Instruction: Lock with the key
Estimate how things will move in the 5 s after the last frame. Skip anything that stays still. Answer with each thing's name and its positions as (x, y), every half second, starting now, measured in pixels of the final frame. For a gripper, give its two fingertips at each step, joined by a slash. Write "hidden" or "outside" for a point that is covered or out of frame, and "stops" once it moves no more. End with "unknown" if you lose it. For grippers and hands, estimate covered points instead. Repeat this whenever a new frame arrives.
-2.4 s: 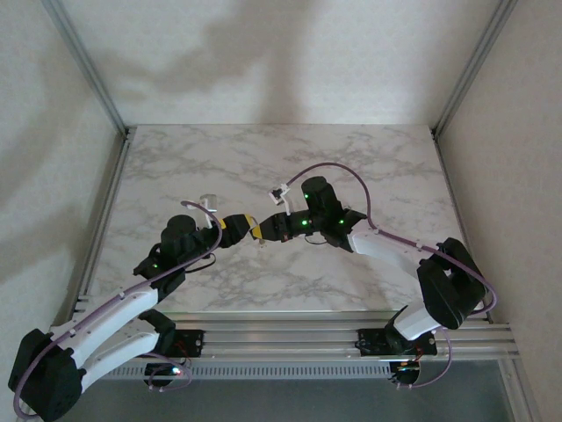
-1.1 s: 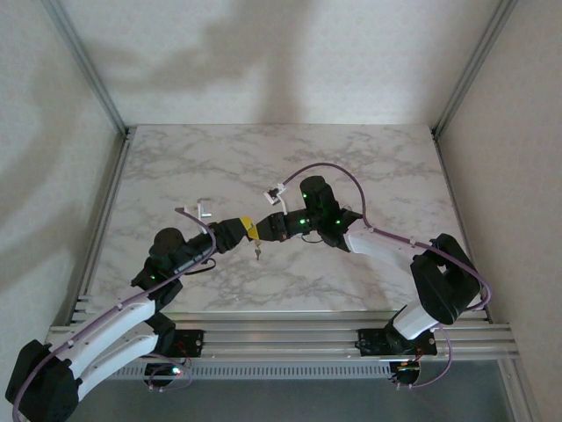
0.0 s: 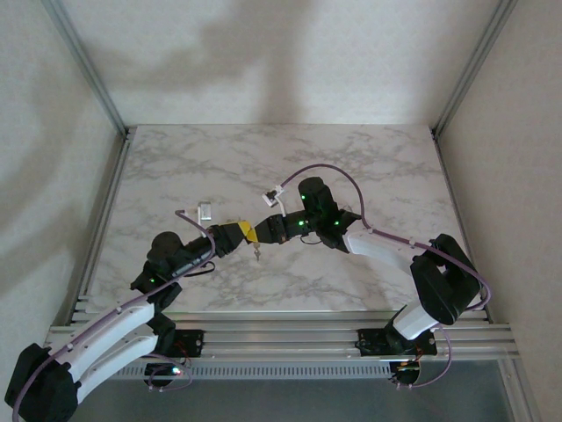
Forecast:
robot's left gripper: (243, 223)/(248, 223) (243, 226)/(248, 227) (243, 225)/(247, 226) (241, 224)/(245, 224) (241, 223)/(244, 224) (241, 223)/(243, 223) (240, 223)/(241, 223) (240, 223)/(240, 223) (238, 224)/(238, 224) (237, 226)/(237, 226) (235, 230)/(235, 230)

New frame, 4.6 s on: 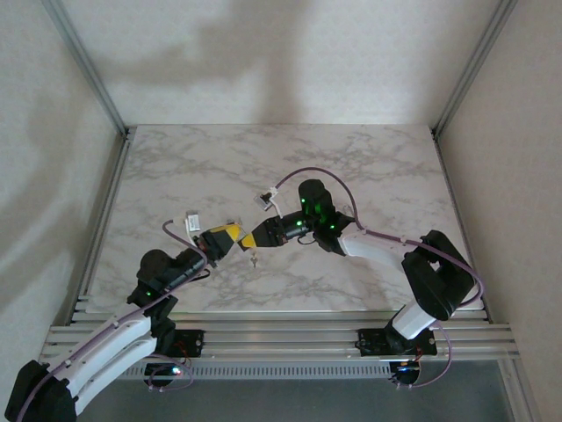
silver keys on ring: (253, 258) (251, 257) (249, 257) (247, 256) (247, 253) (248, 253) (249, 250) (249, 249) (250, 246) (250, 245) (253, 253)
robot's right gripper: (244, 244)/(244, 244) (242, 246)/(242, 246) (238, 244)/(238, 245) (236, 243)/(236, 243) (235, 242)/(235, 242) (236, 240)/(236, 240) (237, 238)/(238, 238) (237, 236)/(238, 237) stops

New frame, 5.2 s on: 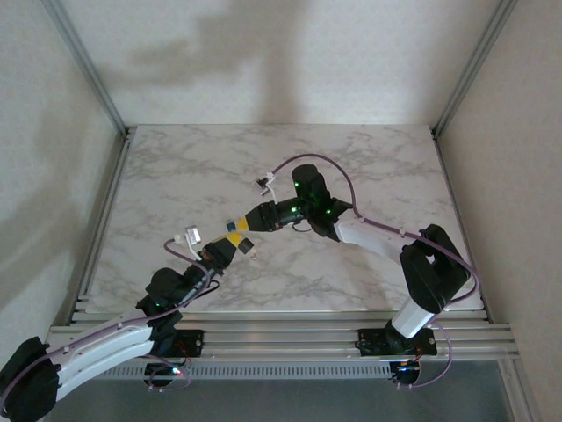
black padlock: (244, 244) (247, 248) (260, 234) (271, 224) (276, 218) (276, 211) (275, 210) (273, 211) (272, 213) (270, 215) (268, 215)
silver keys on ring: (253, 255) (256, 262) (267, 244) (278, 236) (283, 229) (283, 224) (281, 223) (280, 223) (279, 225) stops
robot's left gripper: (237, 233)/(237, 233) (239, 237)/(239, 237) (254, 223)/(254, 223) (267, 213)/(267, 213) (274, 208)/(274, 208) (273, 201)/(273, 201) (272, 200)/(272, 200) (269, 201)/(269, 201) (270, 204)/(270, 204) (267, 206)/(267, 206) (265, 207)/(265, 207)
robot's right gripper: (239, 227)/(241, 227) (254, 212)/(266, 208) (290, 210)/(309, 217) (294, 210)/(309, 216) (292, 210)/(303, 213) (287, 213)/(294, 214) (283, 216)/(287, 217) (281, 217)/(285, 218) (278, 219)/(281, 219) (276, 220)/(278, 221) (272, 222)/(274, 223)

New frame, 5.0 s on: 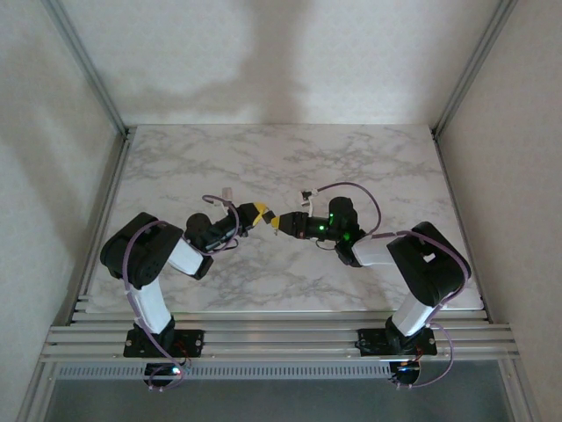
black padlock: (268, 215) (265, 216) (263, 218) (262, 218) (261, 218) (259, 219) (256, 218) (252, 218) (245, 215) (249, 210) (266, 211)
silver keys on ring: (276, 227) (272, 228) (270, 229) (269, 229) (268, 230) (266, 231) (264, 231) (262, 231) (261, 231) (266, 223) (284, 217)
robot's left gripper: (264, 207)/(264, 207) (261, 208)/(261, 208) (259, 210)/(259, 210) (258, 210)/(258, 210) (257, 210)/(257, 210) (255, 210)/(255, 210) (250, 211)/(250, 211) (248, 210)/(248, 210) (240, 207)/(240, 207) (245, 202)/(245, 202) (263, 203)/(263, 203)
robot's right gripper: (272, 222)/(274, 223) (270, 224)/(272, 225) (268, 225)/(270, 226) (267, 226)/(268, 227) (267, 226)/(267, 227) (266, 226)/(266, 226) (264, 228)/(264, 228) (263, 228)/(263, 228) (262, 230)/(262, 230) (268, 222)/(268, 222) (285, 216)/(285, 216)

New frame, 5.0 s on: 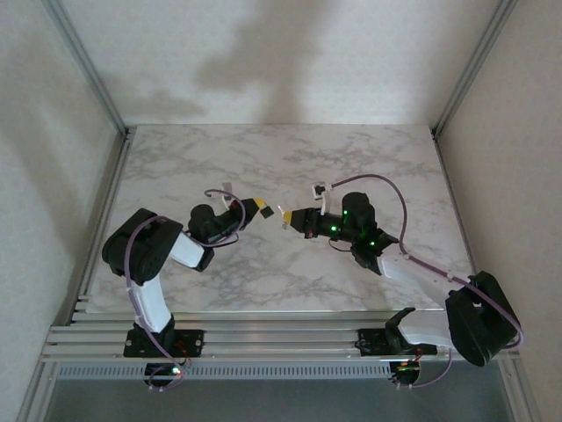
black padlock: (266, 211) (273, 217) stops
robot's left gripper: (262, 203)/(262, 203) (270, 209)/(270, 209) (274, 211)/(274, 211) (274, 210)/(274, 210) (274, 210)/(275, 209) (272, 210)/(276, 208) (266, 204)/(272, 201) (254, 181)/(269, 176) (226, 200)/(251, 196) (211, 201)/(236, 193) (207, 204)/(233, 194)

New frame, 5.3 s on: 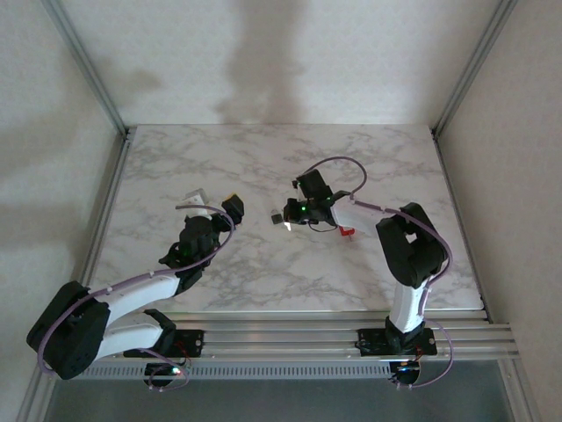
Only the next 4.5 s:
robot's right gripper: (286, 216)/(286, 216) (285, 217)/(285, 217) (286, 217)/(286, 217) (285, 216)/(285, 216) (285, 217)/(286, 217) (283, 217)/(289, 218) (280, 203)/(300, 206) (307, 206)/(337, 209) (335, 223)/(366, 228) (333, 230)/(363, 233)

